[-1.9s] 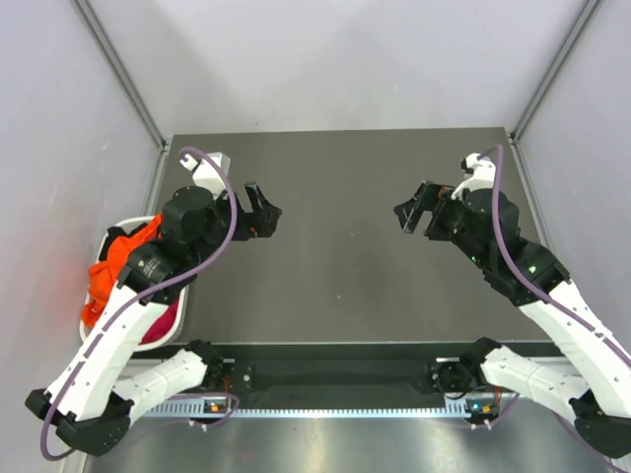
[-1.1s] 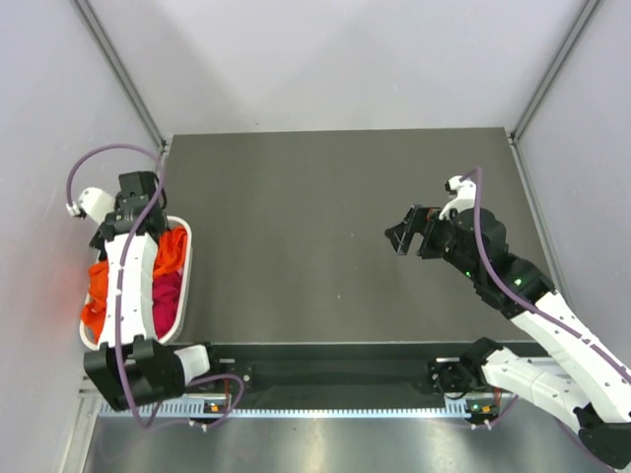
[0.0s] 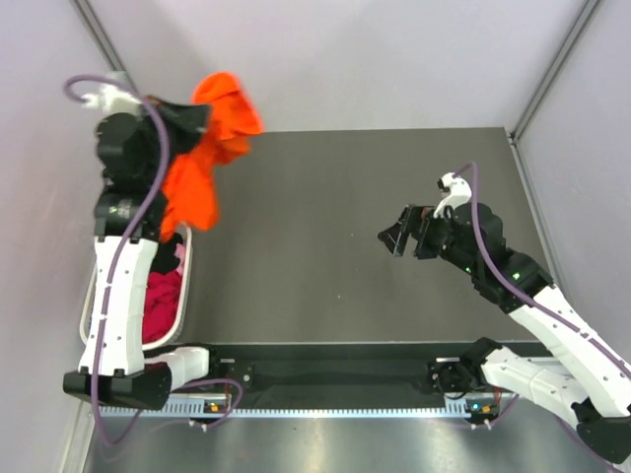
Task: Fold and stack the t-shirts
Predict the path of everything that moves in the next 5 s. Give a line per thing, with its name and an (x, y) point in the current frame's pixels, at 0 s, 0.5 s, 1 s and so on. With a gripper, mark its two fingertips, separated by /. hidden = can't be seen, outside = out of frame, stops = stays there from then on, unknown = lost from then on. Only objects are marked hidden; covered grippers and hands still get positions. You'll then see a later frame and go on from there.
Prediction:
orange t-shirt: (202, 154) (339, 237) (357, 252) (359, 252) (348, 233) (334, 229) stops
robot's left gripper: (208, 106)/(208, 106) (308, 245)/(311, 244) (291, 268)/(308, 263) (305, 280)/(311, 278) (303, 222)/(303, 222) (271, 183)/(285, 180) (315, 261)/(328, 264) (337, 297)/(351, 301) (332, 309)/(349, 312) (339, 313)/(356, 314) (355, 311)/(357, 311)
robot's right gripper: (380, 233)/(412, 232) (395, 245)/(428, 253) (398, 273)/(421, 281) (405, 288)/(423, 294) (410, 290)/(410, 290) (371, 293)/(377, 296) (410, 244)/(419, 251) (411, 246)/(422, 254) (389, 217)/(400, 226) (373, 205)/(383, 212) (376, 202)/(380, 205)

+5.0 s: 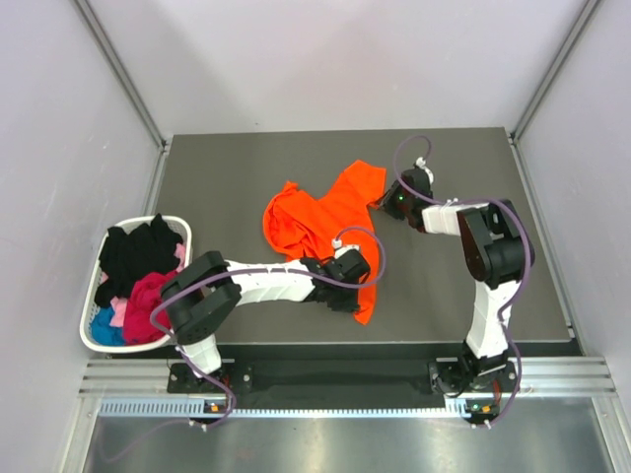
orange t-shirt: (330, 232) (343, 235) (345, 238) (345, 238) (345, 238) (345, 238) (346, 239) (350, 242) stops
robot's left gripper: (354, 310)/(355, 310) (303, 279)/(303, 279) (285, 281)/(304, 282) (278, 304)/(292, 302) (276, 307)/(292, 302) (279, 312)/(295, 307) (281, 311)/(297, 307) (291, 303)/(291, 303) (270, 283)/(276, 282) (265, 297)/(281, 292) (267, 302)/(283, 296)
robot's right gripper: (377, 203)/(380, 205) (415, 237)/(416, 238) (433, 257)/(445, 266) (445, 253)/(454, 261) (442, 245)/(449, 252) (447, 243)/(452, 249) (451, 245)/(451, 245) (457, 249)/(457, 249) (458, 270)/(458, 270) (444, 282)/(452, 293) (442, 275)/(448, 286)

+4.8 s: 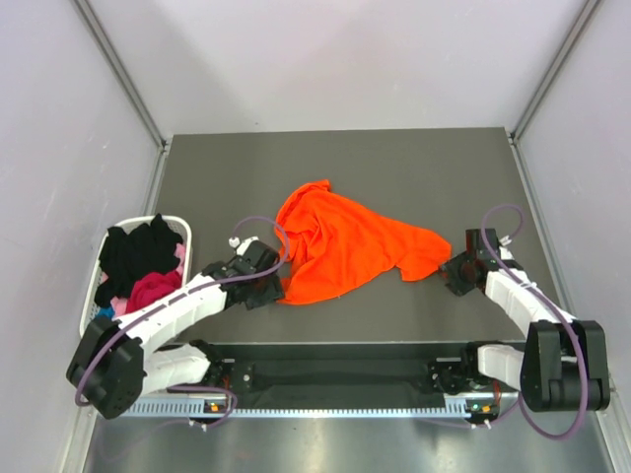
orange t-shirt: (350, 245) (350, 245) (350, 245) (350, 245) (350, 245) (354, 247) (354, 248) (353, 245) (392, 233) (387, 246) (378, 169)
robot's left gripper: (266, 302)/(282, 296) (267, 301)/(281, 294) (270, 298)/(270, 298) (271, 291)/(271, 291) (272, 287)/(272, 287) (268, 291)/(277, 287) (270, 304)/(280, 299) (271, 283)/(271, 283) (233, 180)/(233, 180) (250, 201)/(250, 201) (262, 89)/(262, 89)
robot's right gripper: (441, 273)/(448, 284) (441, 275)/(447, 287) (436, 271)/(444, 286) (439, 270)/(447, 286) (440, 262)/(445, 275) (450, 277)/(450, 277) (448, 281)/(448, 281) (450, 272)/(450, 272) (529, 183)/(529, 183) (496, 192)/(496, 192) (475, 67)/(475, 67)

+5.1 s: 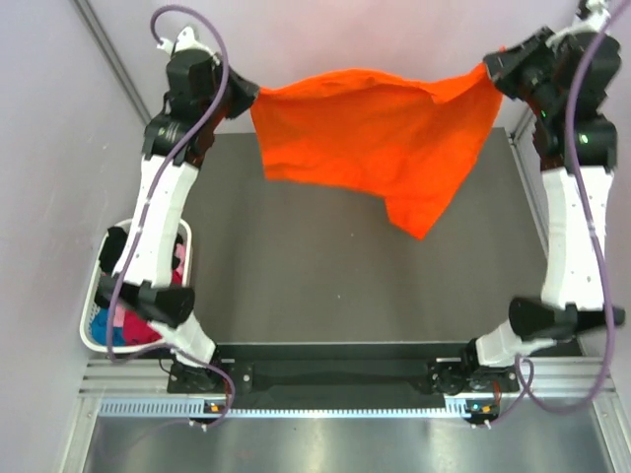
orange t-shirt: (377, 138) (355, 175) (356, 215) (356, 247) (355, 243) (355, 240) stops
robot's left gripper: (256, 87)/(256, 87) (263, 260)/(263, 260) (265, 295)/(265, 295) (259, 294)/(259, 294) (254, 290)/(254, 290) (253, 277)/(253, 277) (250, 278)/(250, 278) (243, 271)/(248, 268) (246, 271)/(253, 267) (249, 275)/(252, 273) (249, 267)/(249, 267)
robot's right gripper: (488, 58)/(488, 58) (458, 258)/(458, 258) (457, 298)/(457, 298) (451, 290)/(451, 290) (445, 271)/(445, 271) (443, 254)/(443, 254) (439, 249)/(439, 249) (437, 250)/(437, 250) stops

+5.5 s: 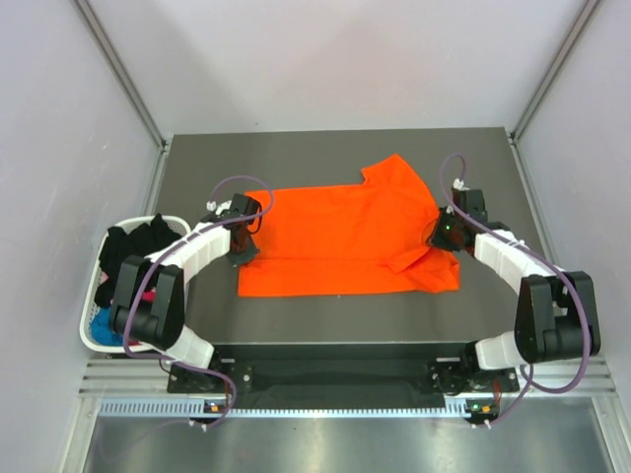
robot's left gripper: (245, 263)/(245, 263) (245, 262)/(245, 262) (241, 254)/(246, 252) (259, 255)/(265, 252) (262, 261)/(268, 258) (262, 262)/(268, 259) (262, 262)/(268, 259) (264, 263)/(269, 260) (259, 275)/(265, 273) (256, 272)/(262, 270) (262, 286)/(267, 284)
robot's right gripper: (428, 242)/(428, 242) (427, 236)/(427, 236) (418, 225)/(428, 227) (405, 236)/(417, 241) (392, 240)/(400, 244) (386, 226)/(393, 230) (393, 223)/(397, 225) (399, 242)/(399, 242) (388, 242)/(388, 242) (404, 237)/(410, 240) (458, 273)/(464, 279)

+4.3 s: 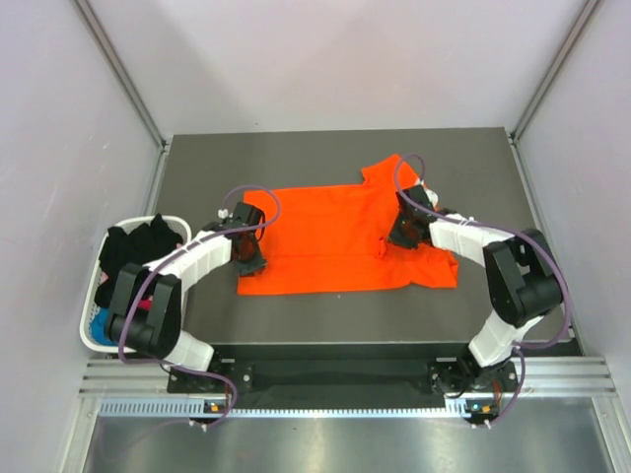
robot's left gripper: (255, 274)/(260, 272) (264, 280)/(269, 277) (258, 285)/(263, 283) (258, 285)/(263, 283) (258, 285)/(263, 283) (258, 285)/(263, 283) (256, 283)/(261, 281) (263, 269)/(272, 265) (283, 266)/(293, 263) (281, 240)/(292, 236) (257, 194)/(269, 187)
robot's right gripper: (390, 240)/(393, 241) (453, 253)/(459, 259) (464, 284)/(469, 290) (457, 284)/(461, 291) (456, 282)/(460, 289) (457, 282)/(457, 282) (467, 287)/(467, 287) (472, 263)/(476, 268) (443, 258)/(446, 260) (439, 233)/(446, 238) (424, 146)/(437, 150)

